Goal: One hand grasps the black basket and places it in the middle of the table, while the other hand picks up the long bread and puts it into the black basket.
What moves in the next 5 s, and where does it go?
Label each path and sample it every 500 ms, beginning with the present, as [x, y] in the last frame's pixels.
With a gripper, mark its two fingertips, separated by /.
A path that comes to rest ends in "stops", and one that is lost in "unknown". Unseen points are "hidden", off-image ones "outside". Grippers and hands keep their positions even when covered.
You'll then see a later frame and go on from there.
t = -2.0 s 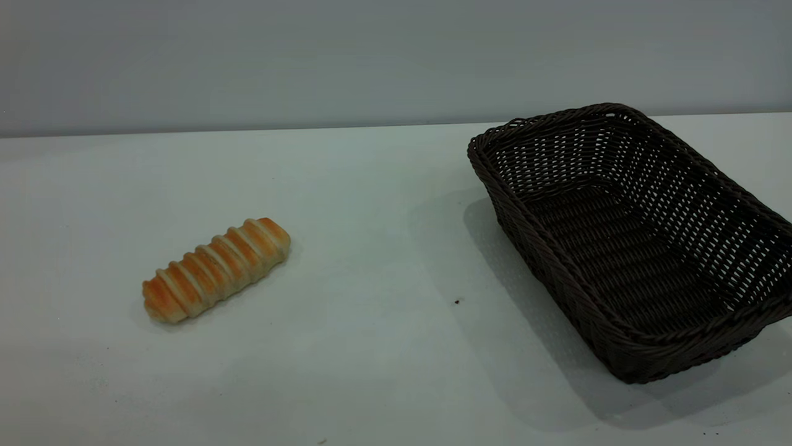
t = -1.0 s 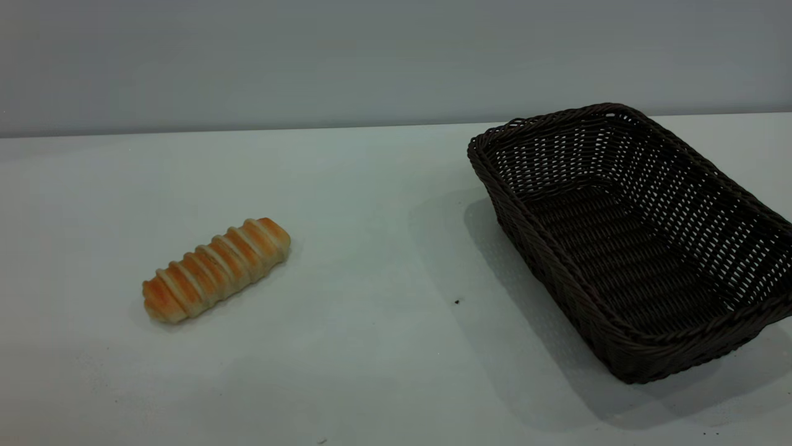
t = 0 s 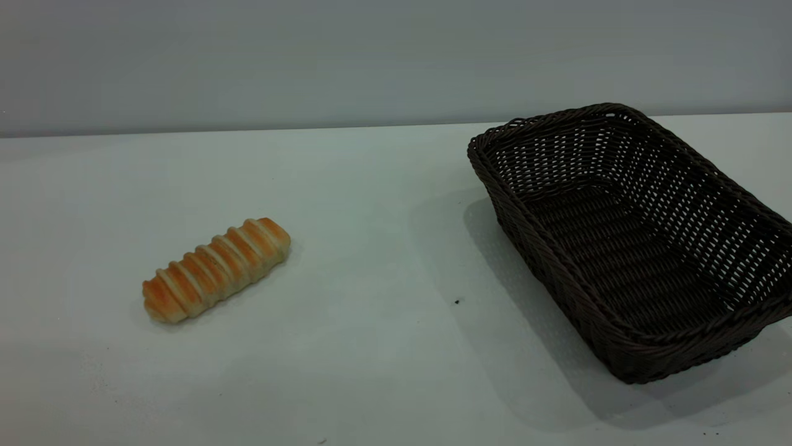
black wicker basket: [636, 242] [636, 242] [636, 242] [636, 242] [636, 242] [636, 242] [629, 241] [620, 241] [586, 241] [477, 249] [393, 288]
robot's right gripper: outside outside outside outside outside [758, 275]/outside [762, 271]/outside [742, 313]/[784, 351] [740, 295]/[750, 304] [629, 254]/[638, 259] [528, 259]/[537, 262]

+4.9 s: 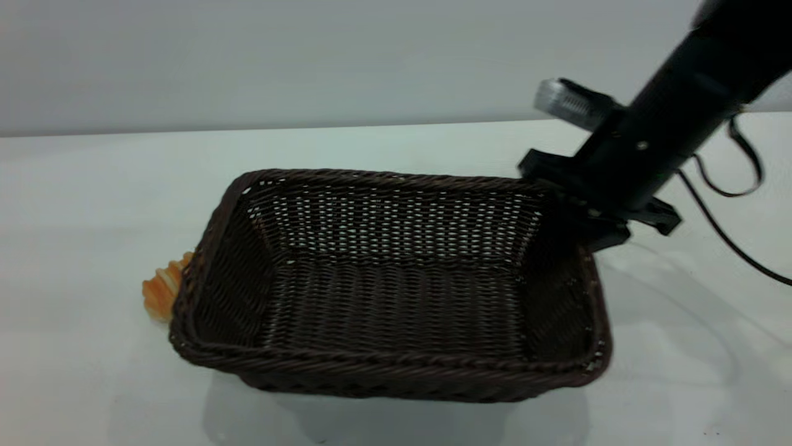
long striped bread: [217, 270] [217, 270] [217, 270] [217, 270] [217, 270] [217, 270] [217, 270] [216, 270] [215, 270] [182, 133] [256, 147]
robot's left gripper: outside outside outside outside outside outside outside/[22, 213] [121, 253]/[141, 268] [164, 286]/[178, 305] [132, 149]/[135, 151] [229, 143]/[231, 144]
robot's right gripper: [536, 262]/[545, 265] [532, 266]/[549, 271] [537, 272]/[562, 278] [552, 217]/[595, 231] [656, 140]/[704, 143] outside outside outside outside outside outside

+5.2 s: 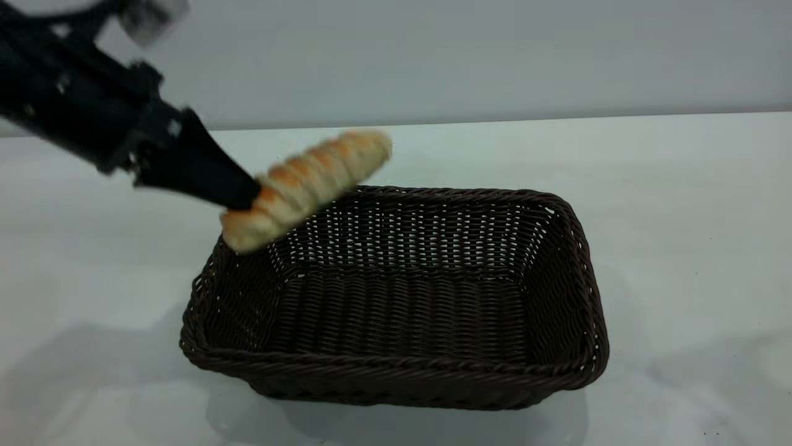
long striped bread: [306, 191] [319, 235] [332, 280] [339, 305] stops
robot's left gripper: [246, 199]/[248, 199] [260, 234]/[280, 226] [182, 131]/[224, 118] outside outside outside outside outside outside outside outside

